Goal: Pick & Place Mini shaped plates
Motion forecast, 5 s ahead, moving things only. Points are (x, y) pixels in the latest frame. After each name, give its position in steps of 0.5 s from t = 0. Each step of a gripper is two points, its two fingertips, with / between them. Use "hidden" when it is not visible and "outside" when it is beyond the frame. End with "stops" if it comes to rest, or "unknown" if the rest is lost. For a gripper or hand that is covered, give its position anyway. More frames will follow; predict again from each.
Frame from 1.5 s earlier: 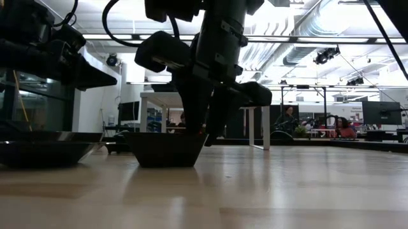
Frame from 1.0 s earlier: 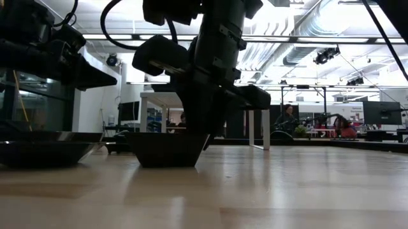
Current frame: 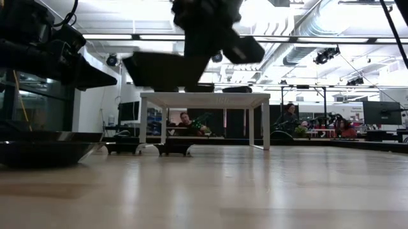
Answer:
black angular mini dish: (166, 69) (179, 40) (193, 10) (204, 41) (205, 59) (200, 69) (199, 75) (198, 82) (196, 87) stops
robot's left gripper: (114, 83)/(113, 82) (114, 83)/(113, 82) (114, 83)/(113, 82) (114, 83)/(113, 82) (115, 85)/(114, 84) (113, 89)/(113, 89) stops
robot's right gripper: (186, 75)/(186, 75) (191, 19)/(191, 19) (201, 18)/(201, 18) (211, 43)/(211, 43) (205, 61)/(206, 61) (208, 72)/(208, 72) (206, 80)/(206, 80) (208, 82)/(208, 82) (207, 81)/(209, 83) (208, 62)/(211, 64) (224, 31)/(225, 35)

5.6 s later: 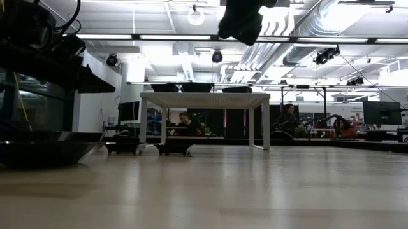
black flared square mini plate: (173, 149) (173, 149) (173, 149) (173, 149) (173, 149) (173, 149) (173, 149) (173, 149) (171, 145) (170, 135) (160, 99)
robot's right gripper: (221, 28)/(220, 34) (168, 65)/(169, 68) (163, 119)/(167, 115) (168, 143)/(170, 135) (171, 151)/(173, 143) (173, 153)/(175, 145) (174, 154)/(176, 146) (175, 152)/(175, 150) (174, 153)/(174, 152) (173, 134)/(173, 134) (164, 97)/(164, 97)

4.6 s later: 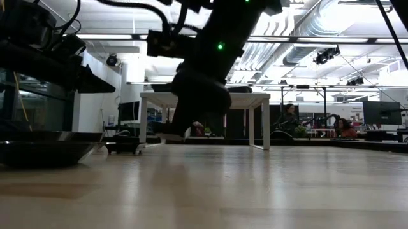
black flared square mini plate: (170, 131) (158, 91) (147, 58) (139, 35) (140, 37) (148, 53) (158, 66) (165, 76) (165, 83) stops
robot's right gripper: (173, 131)/(173, 131) (161, 88)/(161, 88) (151, 58)/(151, 58) (140, 27)/(140, 27) (132, 26)/(132, 26) (146, 48)/(146, 48) (166, 64)/(166, 64) (167, 73)/(167, 73) (166, 82)/(166, 82) stops

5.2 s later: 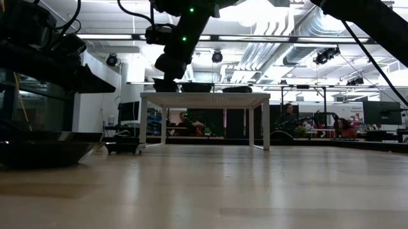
robot's right gripper: (165, 83)/(166, 83) (165, 83)/(166, 83) (164, 83)/(166, 80) (163, 77)/(166, 72) (161, 71)/(165, 67) (141, 62)/(143, 64) (137, 74)/(137, 77) (122, 114)/(123, 112) (120, 132)/(122, 127) (124, 147)/(126, 140) (123, 149)/(125, 143)

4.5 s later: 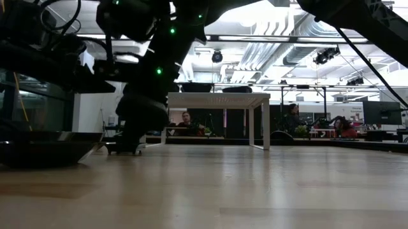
black flared square mini plate: (122, 148) (122, 148) (122, 148) (121, 147) (120, 137) (121, 102) (133, 74) (146, 63) (155, 69) (165, 77) (164, 78)
robot's right gripper: (123, 146)/(125, 139) (123, 149)/(125, 143) (124, 150)/(125, 146) (124, 150)/(125, 149) (118, 140)/(118, 140) (122, 99)/(122, 99) (132, 71)/(132, 71) (146, 61)/(146, 60) (155, 68)/(155, 68) (166, 76)/(166, 76) (165, 75)/(165, 75)

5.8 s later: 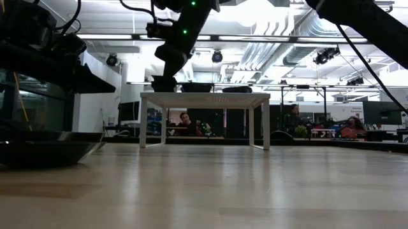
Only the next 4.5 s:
robot's right gripper: (165, 80)/(165, 80) (165, 81)/(165, 80) (164, 81)/(166, 78) (166, 78)/(168, 75) (166, 78)/(169, 75) (165, 78)/(167, 75) (150, 61)/(152, 62) (160, 75)/(160, 75) (162, 84)/(162, 84) (163, 89)/(163, 89)

